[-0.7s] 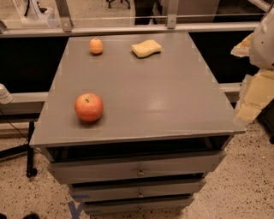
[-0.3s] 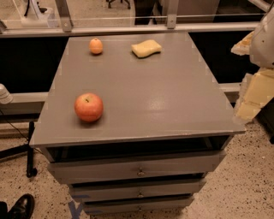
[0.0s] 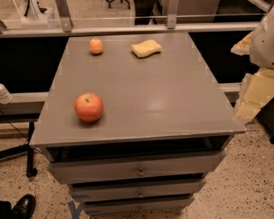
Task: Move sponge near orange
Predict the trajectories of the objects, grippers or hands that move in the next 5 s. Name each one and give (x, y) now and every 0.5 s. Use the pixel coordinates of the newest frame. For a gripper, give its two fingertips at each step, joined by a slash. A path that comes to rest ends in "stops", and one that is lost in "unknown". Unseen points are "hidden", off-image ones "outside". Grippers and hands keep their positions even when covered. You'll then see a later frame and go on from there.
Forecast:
yellow sponge: (146, 49) (146, 49) (146, 49) (146, 49) (146, 49) (147, 47) (148, 45) (145, 42) (143, 38) (140, 35) (139, 35)
robot gripper: (238, 122)/(232, 51) (205, 94)/(210, 38) (180, 76)/(192, 33) (161, 65)/(178, 33) (151, 59)/(170, 36) (150, 55)/(162, 40) (149, 52)/(155, 44) (150, 48)/(154, 41) (151, 43)/(154, 37) (152, 40)/(154, 34) (151, 39)/(153, 34)

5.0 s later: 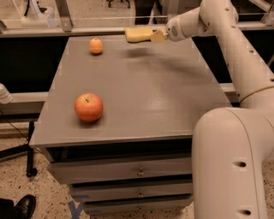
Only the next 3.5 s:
yellow sponge: (139, 35) (132, 37) (125, 39) (120, 41) (119, 43) (117, 45) (116, 47) (116, 48)
robot gripper: (151, 39)/(153, 34) (144, 41)/(146, 35) (137, 42)/(138, 37) (132, 44)/(133, 38) (131, 46)/(132, 40) (129, 47)/(130, 41) (124, 51)/(132, 40) (121, 54)/(135, 38)

